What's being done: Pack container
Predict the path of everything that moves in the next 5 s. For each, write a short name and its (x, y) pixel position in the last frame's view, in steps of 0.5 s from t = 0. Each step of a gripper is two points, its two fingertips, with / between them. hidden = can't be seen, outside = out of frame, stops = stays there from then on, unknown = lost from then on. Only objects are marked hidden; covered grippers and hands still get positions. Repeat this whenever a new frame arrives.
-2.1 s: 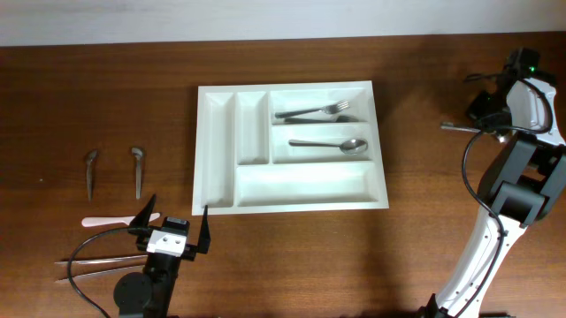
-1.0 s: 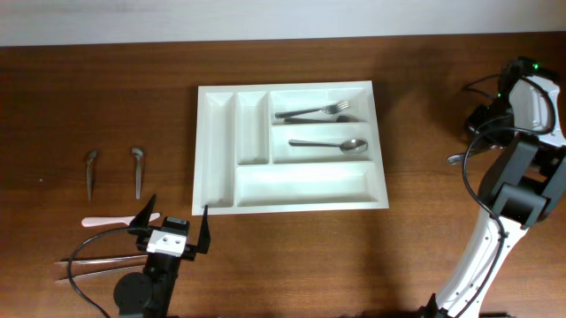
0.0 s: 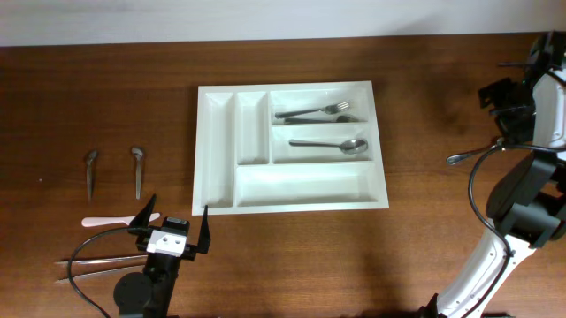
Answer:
large metal spoon: (484, 148) (484, 148) (484, 148) (484, 148) (484, 148) (484, 148) (484, 148) (484, 151) (464, 138) (418, 125) (361, 131)
robot's right gripper: (485, 109)/(504, 144) (486, 120)/(506, 155) (478, 131)/(500, 163) (475, 133)/(497, 164) (471, 135)/(493, 167) (466, 140)/(488, 171) (470, 146)/(484, 164) (476, 155)/(477, 155) (462, 152)/(462, 152) (409, 124)/(409, 124) (344, 138)/(345, 139)

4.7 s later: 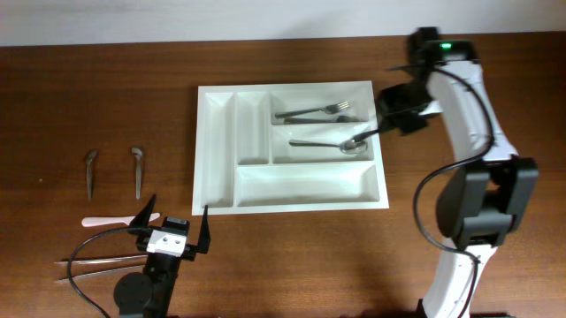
large metal spoon: (392, 126) (341, 134) (322, 149) stops
robot's left gripper: (157, 197)/(204, 207) (157, 197)/(204, 207) (157, 197)/(204, 207) (157, 197)/(204, 207) (157, 197)/(204, 207) (157, 197)/(204, 207) (157, 197)/(204, 207) (157, 197)/(204, 207) (151, 209)/(196, 208) (158, 205)/(199, 201) (143, 191)/(184, 171)
robot's right gripper: (378, 130)/(378, 131) (331, 135)/(332, 137) (323, 119)/(332, 141) (424, 106)/(444, 138) (488, 168)/(523, 196) (512, 173)/(555, 205) (515, 154)/(555, 182) (530, 154)/outside stops

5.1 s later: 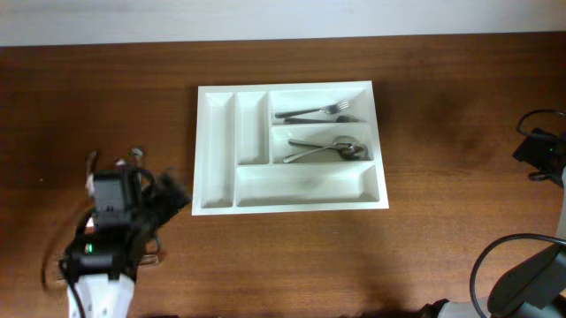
metal tongs: (108, 265) (108, 265) (108, 265) (108, 265) (108, 265) (108, 265) (108, 265) (108, 265) (108, 265) (103, 264) (147, 240)
robot's left gripper: (140, 227)/(172, 193) (132, 276)/(127, 228) (114, 293)/(108, 250) (103, 276)/(107, 233) (109, 281)/(112, 238) (116, 286)/(118, 244) (120, 290)/(120, 248) (120, 290)/(120, 248) (121, 276)/(121, 262) (116, 272)/(116, 270) (130, 169)/(133, 166)

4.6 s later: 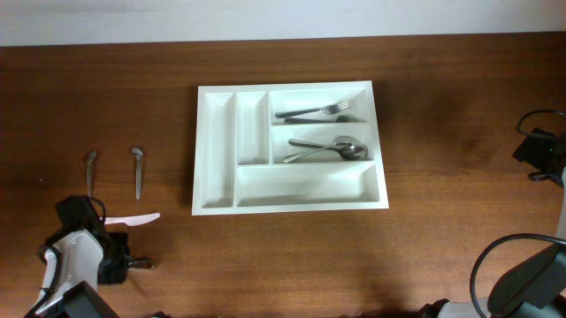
metal tongs: (102, 263) (159, 234) (216, 204) (272, 175) (294, 181) (302, 185) (310, 191) (311, 189) (309, 187) stops
robot's left gripper: (115, 268)/(115, 266) (151, 149)/(154, 147) (246, 150)/(249, 147) (293, 180)/(294, 175) (312, 185)/(313, 180) (318, 190)/(319, 185) (327, 196)/(328, 191) (329, 202)/(332, 190) (326, 205)/(334, 178) (295, 148)/(320, 119) (152, 171)/(190, 143)

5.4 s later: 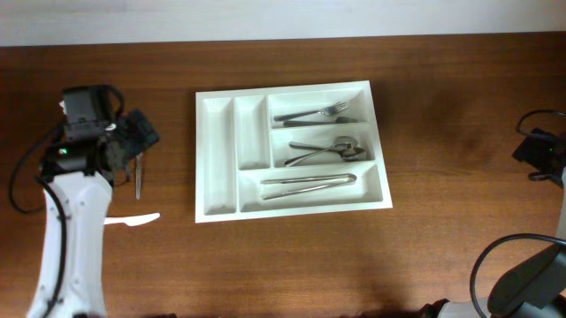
small metal teaspoon: (138, 171) (138, 171) (138, 171) (138, 171) (138, 171) (138, 171) (138, 171) (138, 171) (134, 165) (150, 148) (202, 131)
robot's left gripper: (103, 155)/(144, 129) (111, 166)/(150, 149) (118, 175)/(157, 164) (119, 182)/(158, 172) (118, 179)/(157, 171) (125, 176)/(152, 170) (129, 175)/(149, 171) (132, 175)/(140, 173) (132, 164)/(133, 164) (153, 137)/(155, 137) (208, 131)/(212, 130)

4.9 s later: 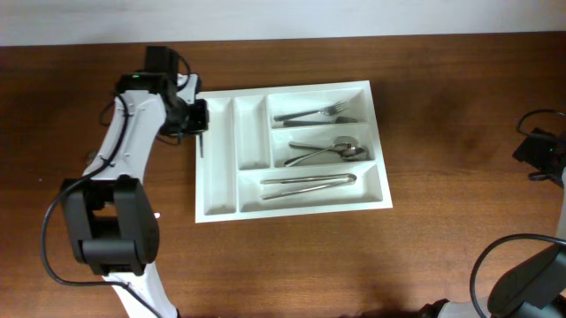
small metal teaspoon: (200, 129) (212, 139) (222, 148) stops
robot's left gripper: (203, 129)/(205, 129) (201, 132)/(224, 129) (133, 124)/(176, 120) (55, 155)/(102, 147) (66, 167)/(110, 161) (75, 177)/(115, 169) (72, 177)/(112, 169) (70, 171)/(110, 165) (69, 168)/(109, 162) (75, 173)/(114, 166) (82, 172)/(108, 167)

